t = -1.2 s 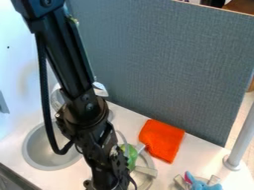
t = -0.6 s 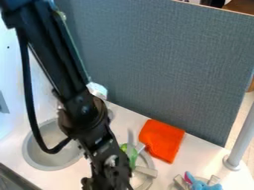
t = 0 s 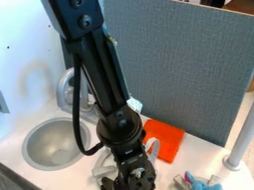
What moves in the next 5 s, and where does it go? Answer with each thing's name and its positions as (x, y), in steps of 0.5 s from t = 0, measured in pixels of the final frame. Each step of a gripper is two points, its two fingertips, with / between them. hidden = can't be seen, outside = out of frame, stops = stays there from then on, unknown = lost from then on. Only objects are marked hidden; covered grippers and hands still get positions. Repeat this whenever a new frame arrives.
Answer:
tan toy potato: hidden hidden hidden hidden hidden hidden (65, 174) hidden (67, 179) (69, 180) (71, 181)
black robot gripper: outside outside outside outside outside outside (49, 189)/(62, 189) (31, 180)/(43, 184) (46, 187)/(58, 188) (50, 189)/(70, 189) (75, 186)/(98, 189)

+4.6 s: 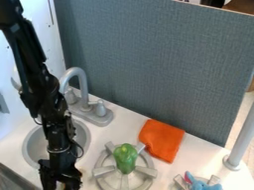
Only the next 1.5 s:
black robot gripper: (49, 189)/(71, 189) (82, 185)/(105, 189) (115, 179)/(138, 189) (148, 174)/(171, 189)

